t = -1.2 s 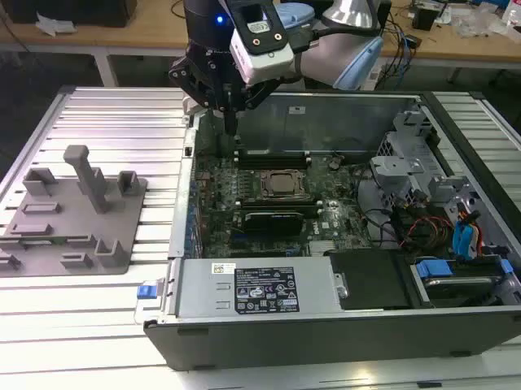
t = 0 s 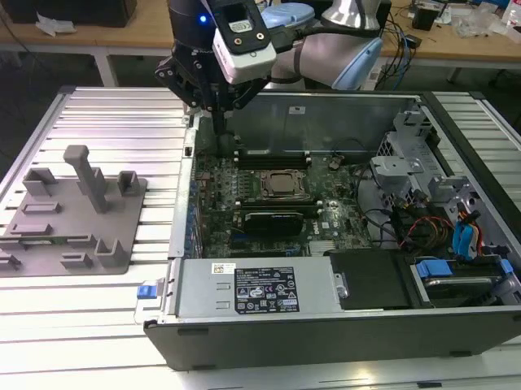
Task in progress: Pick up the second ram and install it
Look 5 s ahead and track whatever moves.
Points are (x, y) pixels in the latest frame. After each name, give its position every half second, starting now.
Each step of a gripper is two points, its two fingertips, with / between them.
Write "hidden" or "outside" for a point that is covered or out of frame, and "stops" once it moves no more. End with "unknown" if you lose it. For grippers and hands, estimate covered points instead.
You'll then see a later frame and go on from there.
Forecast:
gripper: (224, 144)/(224, 144) (207, 144)/(207, 144) (197, 144)/(197, 144) (181, 144)/(181, 144) (166, 144)/(166, 144) (156, 144)/(156, 144) (134, 145)/(134, 145) (113, 148)/(113, 148) (92, 151)/(92, 151) (79, 155)/(79, 155) (67, 157)/(67, 157)

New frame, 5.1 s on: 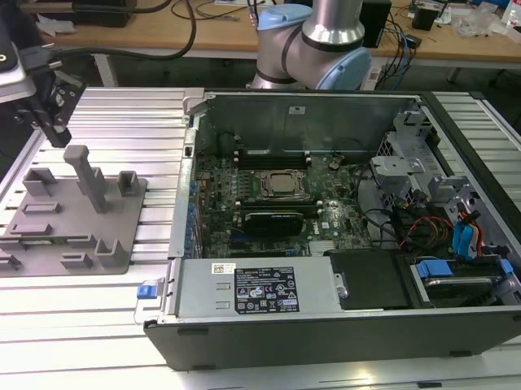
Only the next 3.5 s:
gripper: (63, 157)/(63, 157) (48, 160)/(48, 160) (36, 162)/(36, 162) (26, 167)/(26, 167) (19, 171)/(19, 171) (17, 178)/(17, 178) (15, 192)/(15, 192) (14, 196)/(14, 196)

